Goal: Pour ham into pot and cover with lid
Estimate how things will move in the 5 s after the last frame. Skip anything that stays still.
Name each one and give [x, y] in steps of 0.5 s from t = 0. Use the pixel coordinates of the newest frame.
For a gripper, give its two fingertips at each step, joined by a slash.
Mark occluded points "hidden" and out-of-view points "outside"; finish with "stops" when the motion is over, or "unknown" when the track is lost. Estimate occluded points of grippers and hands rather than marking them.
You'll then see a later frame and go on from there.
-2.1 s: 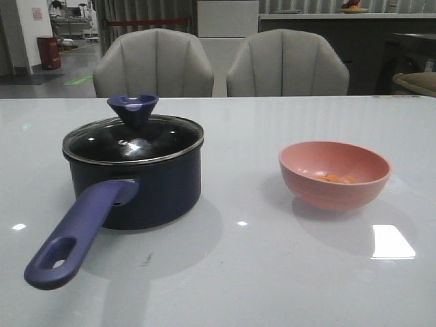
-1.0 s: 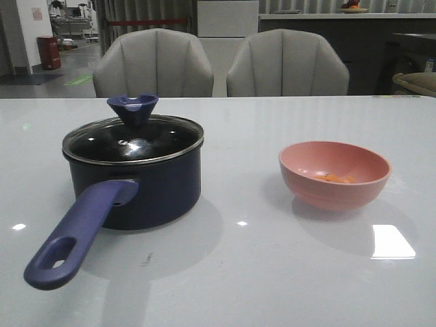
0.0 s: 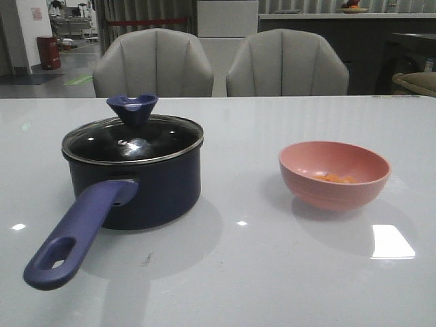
glass lid with blue knob: [133, 135] [133, 135] [133, 135] [133, 135] [133, 135] [133, 135] [133, 135] [133, 135] [132, 132] [131, 120] [54, 69]
left gripper: outside outside outside outside outside [82, 68]/[150, 73] [98, 92]/[166, 95] [98, 109]/[164, 110] [103, 113]/[163, 113] [101, 101]/[161, 100] [17, 45]/[83, 46]

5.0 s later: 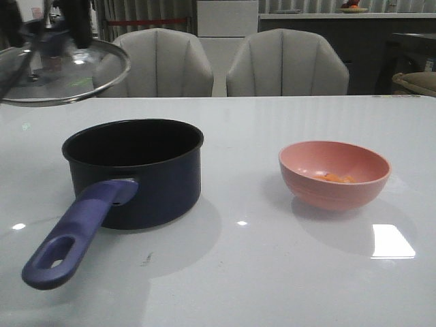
glass lid with blue knob: [54, 69] hidden hidden [1, 196] stops

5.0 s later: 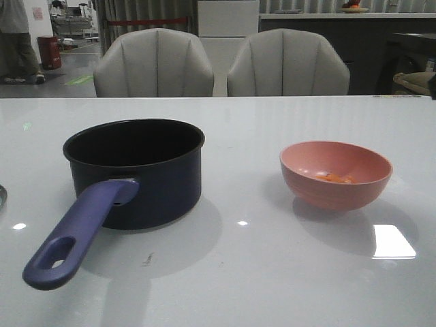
pink bowl: [334, 175] [334, 175] [329, 154] [320, 119] [215, 72] [155, 56] [142, 47] [113, 56] [113, 78] [104, 60] [134, 39]
orange ham slices: [335, 181] [335, 181] [329, 160] [318, 126] [214, 81] [157, 72] [152, 80] [130, 101] [131, 132] hidden hidden
right gripper: [433, 97]/[435, 102] [380, 146]/[418, 149] [360, 146]/[393, 147] [351, 118]/[371, 118] [249, 69]/[268, 67] [191, 55]/[209, 54] [150, 45]/[169, 46] [130, 86]/[147, 84] [134, 112]/[151, 108] [123, 86]/[141, 83] [147, 18]/[172, 19]

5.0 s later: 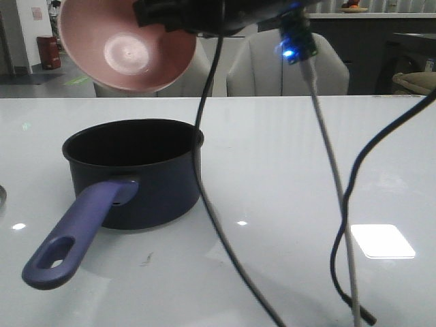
pink bowl: [127, 37] [257, 67] [351, 124] [369, 155] [367, 178] stops
right gripper: [138, 15]/[163, 17] [289, 63]/[311, 60] [382, 122]/[402, 122] [395, 109]/[423, 108] [388, 76]/[426, 75] outside outside outside outside outside outside

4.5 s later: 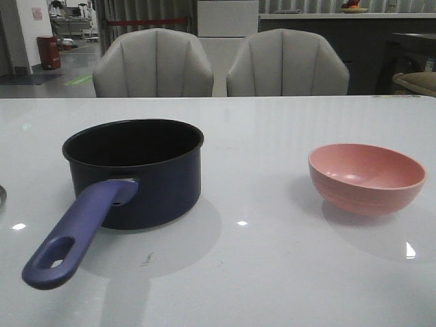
glass lid with blue knob: [1, 196] [1, 196] [1, 196] [1, 196] [2, 196] [3, 194] [4, 188] [11, 149] [55, 94] [127, 113] [130, 133]
left gripper: outside outside outside outside outside outside outside outside [25, 79]/[81, 79] [101, 96]/[153, 101] [107, 115]/[157, 119]

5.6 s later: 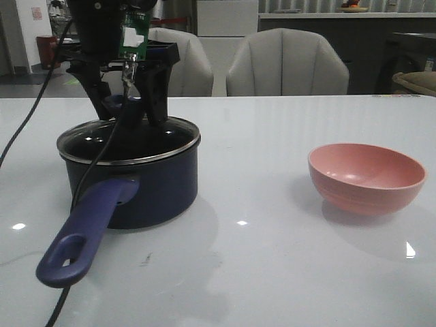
left gripper: [106, 119]/[157, 123] [109, 76]/[160, 80] [83, 0]/[137, 4] outside outside outside outside outside outside outside outside

